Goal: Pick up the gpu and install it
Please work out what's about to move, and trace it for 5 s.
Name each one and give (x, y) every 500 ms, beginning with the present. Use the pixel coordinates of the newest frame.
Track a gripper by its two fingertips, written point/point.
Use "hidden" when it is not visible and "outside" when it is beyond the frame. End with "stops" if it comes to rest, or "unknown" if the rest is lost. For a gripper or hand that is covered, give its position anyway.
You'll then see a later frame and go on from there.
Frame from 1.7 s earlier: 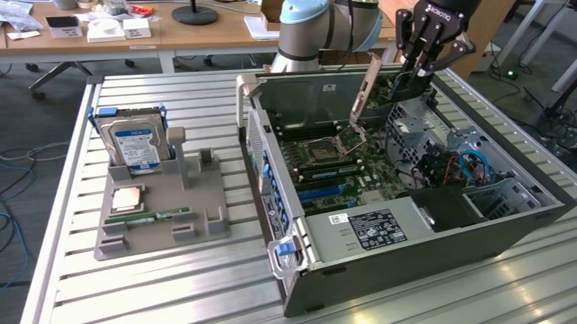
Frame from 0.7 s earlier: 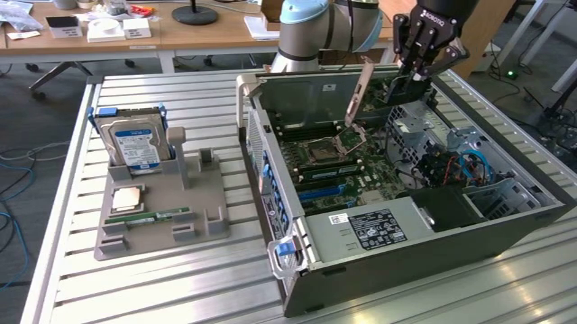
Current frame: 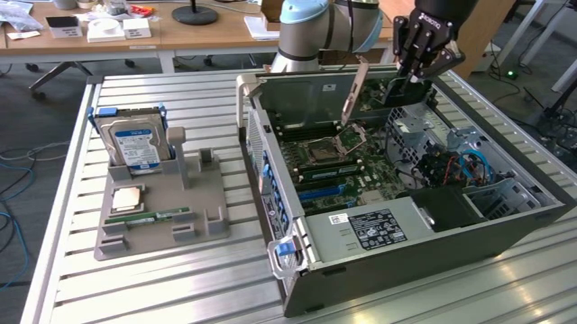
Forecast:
graphics card with metal bracket: (383, 94) (377, 95) (371, 97) (367, 99) (366, 101) (366, 103) (366, 104) (367, 105) stops
gripper: (398, 86)/(404, 91) (392, 87)/(397, 93) (385, 91)/(390, 97) (382, 93)/(388, 98) (382, 94)/(387, 100) (382, 97)/(387, 103) (382, 98)/(387, 104) (382, 99)/(387, 105) (383, 101)/(388, 107) stops

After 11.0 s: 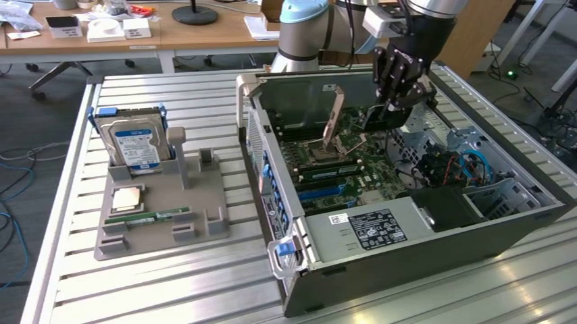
graphics card with metal bracket: (363, 118) (363, 119) (362, 119) (362, 120) (362, 121) (360, 122) (358, 123) (357, 124) (355, 126) (353, 128) (351, 130)
gripper: (379, 112)/(384, 118) (378, 113)/(383, 119) (378, 114)/(382, 120) (377, 115)/(382, 121) (377, 115)/(382, 121) (376, 116)/(381, 122) (374, 117)/(379, 123) (373, 119)/(377, 125) (373, 119)/(377, 125) (368, 126)/(372, 132) (366, 128)/(369, 134)

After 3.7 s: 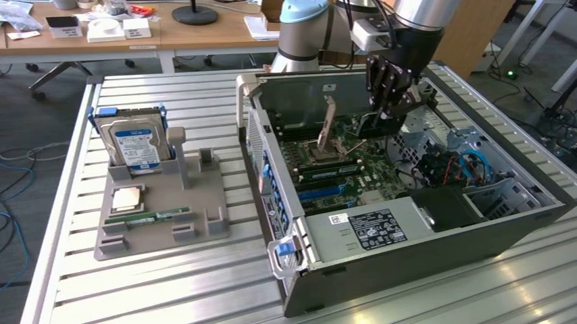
graphics card with metal bracket: (356, 124) (354, 127) (352, 129) (350, 131) (348, 134) (348, 135) stops
gripper: (373, 119)/(377, 125) (373, 120)/(377, 126) (366, 127)/(370, 133) (365, 129)/(369, 135) (365, 129)/(369, 136) (366, 131)/(370, 138) stops

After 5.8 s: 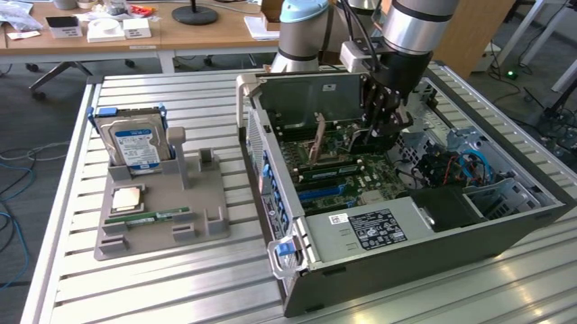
graphics card with metal bracket: (348, 140) (348, 141) (347, 142) (347, 143) (346, 144) (345, 145) (345, 146) (344, 148) stops

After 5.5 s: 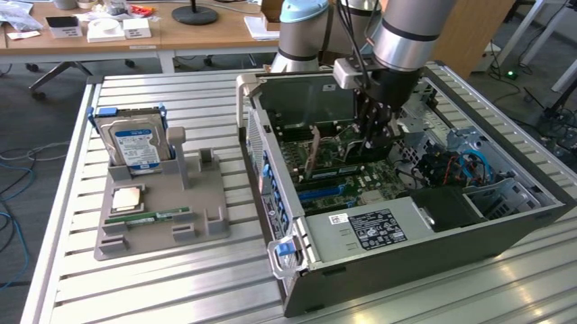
graphics card with metal bracket: (342, 152) (341, 153) (340, 154) (338, 156) (335, 157) (333, 159) (332, 160) stops
gripper: (360, 146)/(363, 152) (359, 147)/(363, 153) (358, 147)/(361, 154) (356, 149)/(359, 156) (354, 151)/(358, 157) (352, 152)/(355, 158) (350, 152)/(353, 158) stops

